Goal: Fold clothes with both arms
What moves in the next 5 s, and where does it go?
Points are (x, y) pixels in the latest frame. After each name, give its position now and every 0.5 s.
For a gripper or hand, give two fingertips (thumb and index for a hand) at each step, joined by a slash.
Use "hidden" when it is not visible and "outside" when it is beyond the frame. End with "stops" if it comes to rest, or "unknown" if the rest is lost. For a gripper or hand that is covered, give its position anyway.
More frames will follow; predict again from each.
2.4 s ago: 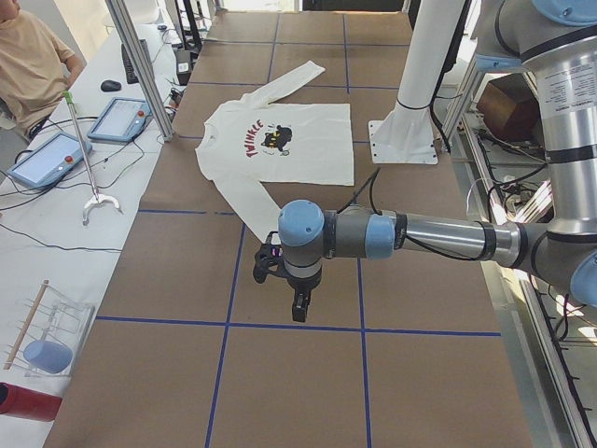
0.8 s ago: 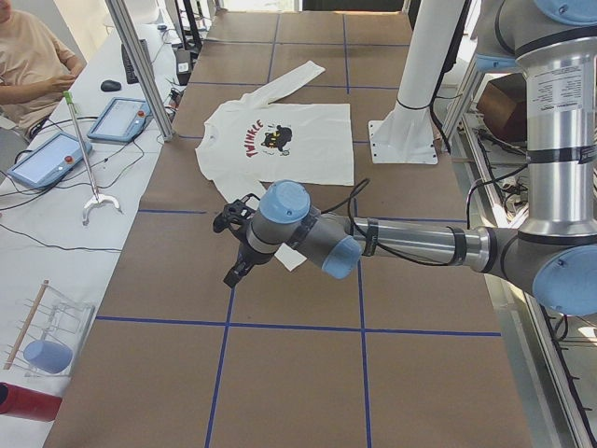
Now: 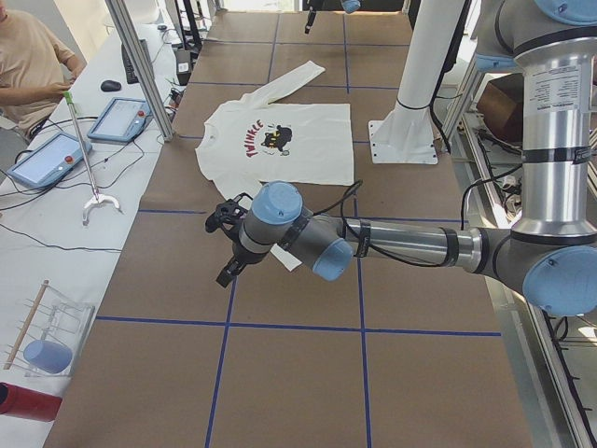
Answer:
human hand on the left: (65, 84)/(71, 88) outside outside outside outside outside outside outside outside (50, 79)/(56, 84) (44, 71)/(50, 76)
robot's left gripper: (225, 281)/(248, 257) (227, 282)/(249, 258) (229, 284)/(251, 260) (229, 285)/(251, 260) (230, 286)/(252, 261) (231, 286)/(253, 261) (233, 286)/(255, 261) (242, 285)/(263, 259) (245, 282)/(266, 257) (247, 284)/(268, 258) (249, 285)/(269, 259)
robot's right gripper: (306, 33)/(306, 29) (307, 54)/(307, 50) (310, 61)/(310, 57) (310, 63)/(310, 59) (310, 64)/(310, 60) (309, 63)/(309, 63) (304, 58)/(304, 58) (282, 54)/(282, 54) (258, 56)/(258, 56) (248, 104)/(248, 104) (244, 141)/(246, 139)

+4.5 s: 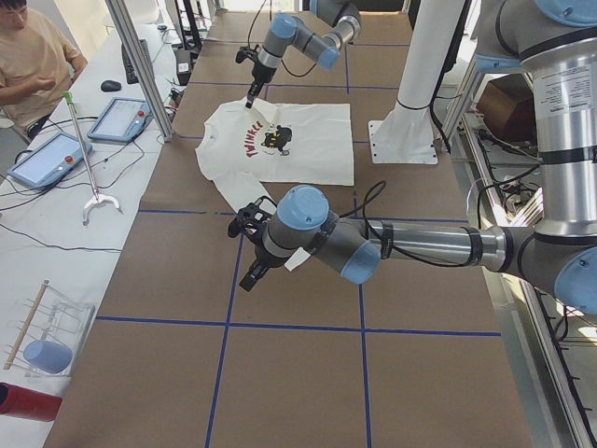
human hand on the left: (50, 79)/(56, 84) (44, 70)/(50, 76) (39, 62)/(44, 68) (50, 66)/(56, 72) (62, 71)/(67, 76) (64, 75)/(70, 80) stops
human hand on the right: outside outside (62, 72)/(59, 76) (61, 67)/(57, 71) (61, 62)/(56, 66) (63, 62)/(62, 69) (63, 63)/(63, 71) (62, 63)/(62, 72) (61, 62)/(61, 71) (59, 51)/(55, 57) (58, 39)/(50, 42)
robot's left gripper: (247, 284)/(268, 258) (249, 285)/(269, 259) (235, 261)/(257, 237) (248, 224)/(271, 202) (278, 236)/(297, 213) (294, 245)/(308, 224) (306, 259)/(319, 241) (311, 259)/(321, 246) (310, 258)/(320, 245) (310, 258)/(317, 248) (310, 256)/(315, 250)
robot's right gripper: (248, 106)/(248, 106) (244, 141)/(246, 139) (234, 133)/(245, 124) (235, 93)/(242, 83) (255, 50)/(255, 40) (280, 22)/(276, 14) (292, 12)/(288, 4) stops

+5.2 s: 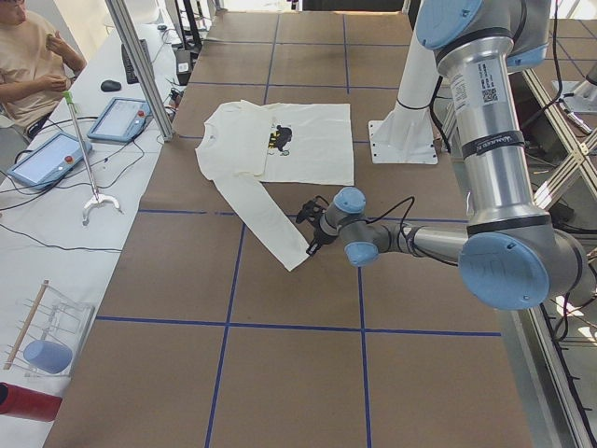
white long-sleeve printed shirt: (270, 156) (269, 154) (269, 151) (272, 147) (274, 144) stops
human hand on the right: (57, 34)/(48, 35) (54, 28)/(46, 28) (53, 24)/(46, 23) (56, 23)/(49, 23) (58, 22)/(51, 24) (62, 42)/(58, 47) (66, 66)/(66, 75) (65, 67)/(63, 73) (66, 68)/(64, 75) (68, 70)/(68, 77) (68, 70)/(68, 77)
robot's left gripper: (308, 254)/(312, 248) (294, 238)/(294, 238) (258, 185)/(259, 185) (240, 119)/(240, 118) (259, 98)/(259, 98) (268, 97)/(269, 94) (269, 92)/(273, 79) (256, 103)/(266, 91) (240, 132)/(255, 121) (230, 147)/(248, 136) (230, 149)/(249, 137)
robot's right gripper: (293, 10)/(289, 2) (293, 10)/(289, 2) (295, 11)/(291, 3) (296, 11)/(292, 3) (295, 10)/(292, 2) (295, 9)/(292, 1) (293, 9)/(289, 1) (283, 19)/(279, 12) (273, 53)/(271, 44) (263, 93)/(264, 80) (258, 118)/(260, 104)

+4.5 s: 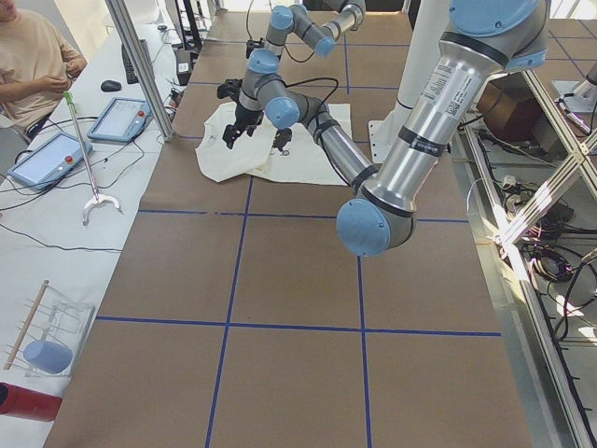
robot's left gripper: (230, 147)/(248, 136) (230, 149)/(249, 137) (230, 149)/(249, 137) (230, 149)/(249, 138) (230, 149)/(249, 137) (232, 148)/(249, 135) (232, 146)/(250, 134) (234, 146)/(251, 133) (260, 148)/(271, 131) (299, 157)/(303, 138) (333, 173)/(333, 157)
robot's right gripper: (263, 94)/(264, 81) (258, 118)/(260, 104) (263, 127)/(264, 113) (265, 129)/(266, 117) (264, 123)/(264, 121) (258, 110)/(258, 110) (254, 98)/(254, 98) (254, 105)/(253, 93) (276, 92)/(277, 82) (311, 81)/(315, 74) (328, 79)/(332, 73)

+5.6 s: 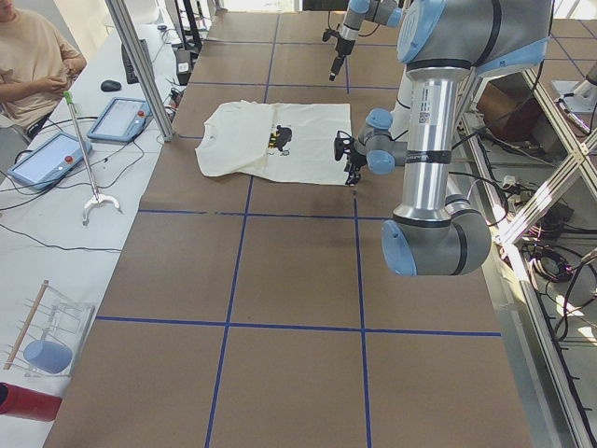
robot's left gripper: (347, 184)/(346, 172) (347, 188)/(346, 177) (348, 187)/(347, 179) (350, 186)/(350, 180) (350, 182)/(350, 182) (350, 180)/(350, 180) (351, 176)/(351, 175) (351, 174)/(351, 173) stops
robot's right gripper: (331, 80)/(335, 75) (331, 81)/(336, 75) (331, 81)/(336, 75) (331, 81)/(336, 75) (332, 81)/(336, 75) (337, 86)/(341, 81) (342, 99)/(347, 94) (343, 105)/(348, 98) (346, 108)/(350, 101) stops

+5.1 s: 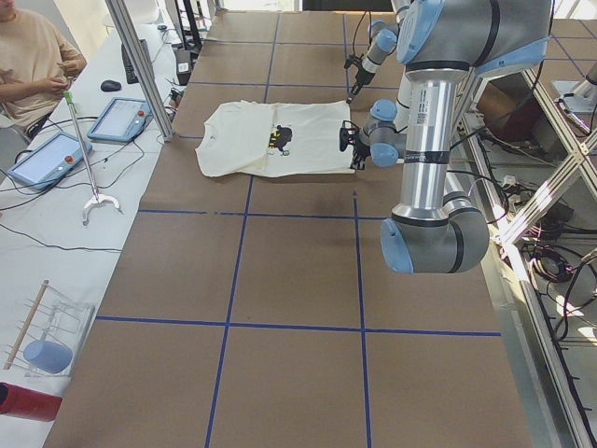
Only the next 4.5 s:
white long-sleeve printed shirt: (275, 138) (291, 134) (301, 136) (295, 139) (283, 142) stops
human hand on the left: (63, 78)/(68, 83) (17, 38)/(12, 29) (7, 42)/(2, 34) (5, 50)/(1, 43) (5, 56)/(1, 49) (18, 48)/(10, 42) (33, 62)/(30, 60) (48, 77)/(51, 80) (58, 87)/(63, 93) (58, 88)/(63, 93)
robot's left gripper: (352, 168)/(352, 168) (364, 140)/(364, 139) (372, 121)/(372, 121) (329, 120)/(329, 119) (291, 129)/(291, 129) (264, 148)/(265, 148) (251, 164)/(251, 164) (249, 171)/(249, 170) (253, 168)/(257, 160) (279, 171)/(287, 154)
robot's right gripper: (348, 103)/(348, 103) (357, 78)/(357, 78) (360, 56)/(360, 56) (337, 50)/(337, 50) (307, 60)/(307, 60) (280, 76)/(280, 76) (269, 89)/(269, 89) (269, 95)/(269, 94) (269, 99)/(272, 93) (272, 92)/(276, 82)

